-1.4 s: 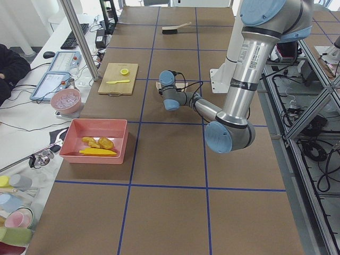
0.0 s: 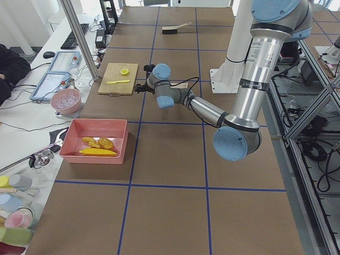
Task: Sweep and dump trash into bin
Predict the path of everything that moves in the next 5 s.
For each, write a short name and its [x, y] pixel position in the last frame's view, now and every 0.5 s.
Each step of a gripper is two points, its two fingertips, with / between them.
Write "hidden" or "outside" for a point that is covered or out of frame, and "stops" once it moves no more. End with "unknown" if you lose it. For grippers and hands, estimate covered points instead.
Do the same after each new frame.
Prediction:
robot's left gripper: [138, 92]/[152, 93] [129, 103]/[143, 102] [133, 117]/[144, 109] [136, 137]/[146, 124] [140, 155]/[147, 139] [149, 171]/[152, 153] [155, 189]/[158, 169] [157, 195]/[160, 175] [156, 194]/[159, 174] [155, 193]/[158, 173] [154, 188]/[157, 168]

